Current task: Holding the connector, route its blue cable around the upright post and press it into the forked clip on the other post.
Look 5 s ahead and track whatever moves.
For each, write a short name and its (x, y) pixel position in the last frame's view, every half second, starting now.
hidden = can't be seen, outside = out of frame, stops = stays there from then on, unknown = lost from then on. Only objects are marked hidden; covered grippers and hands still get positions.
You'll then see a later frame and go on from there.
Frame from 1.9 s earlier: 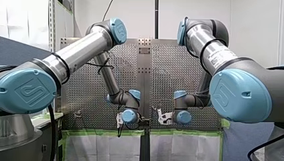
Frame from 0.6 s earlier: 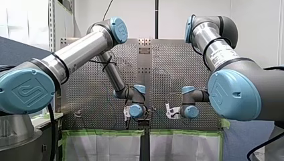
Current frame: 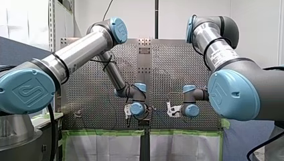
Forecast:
robot's left gripper: (145, 109) (145, 108) (145, 104) (144, 103) (144, 103) (144, 103) (142, 108) (142, 107) (143, 110) (141, 117) (141, 117)

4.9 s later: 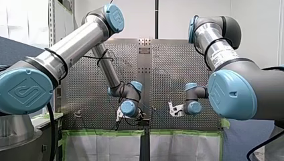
robot's left gripper: (141, 117) (140, 113) (141, 105) (140, 107) (140, 107) (141, 107) (140, 108) (142, 111) (146, 113) (147, 115) (145, 113)
robot's right gripper: (179, 110) (179, 110) (179, 110) (179, 110) (178, 110) (177, 111) (176, 111) (175, 113) stops

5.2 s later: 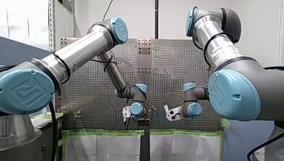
robot's right gripper: (173, 113) (174, 113) (175, 112) (177, 111) (177, 109) (179, 108) (179, 111) (180, 111) (180, 111) (180, 110) (180, 109)

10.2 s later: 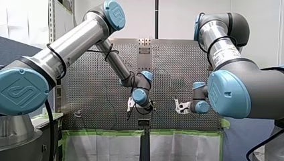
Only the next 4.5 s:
thin blue cable with connector: (166, 114) (165, 113) (163, 112) (161, 110) (158, 109) (154, 108) stops
robot's left gripper: (150, 107) (151, 102) (150, 95) (148, 89) (141, 81) (135, 76) (134, 84) (134, 84) (133, 84) (129, 86)

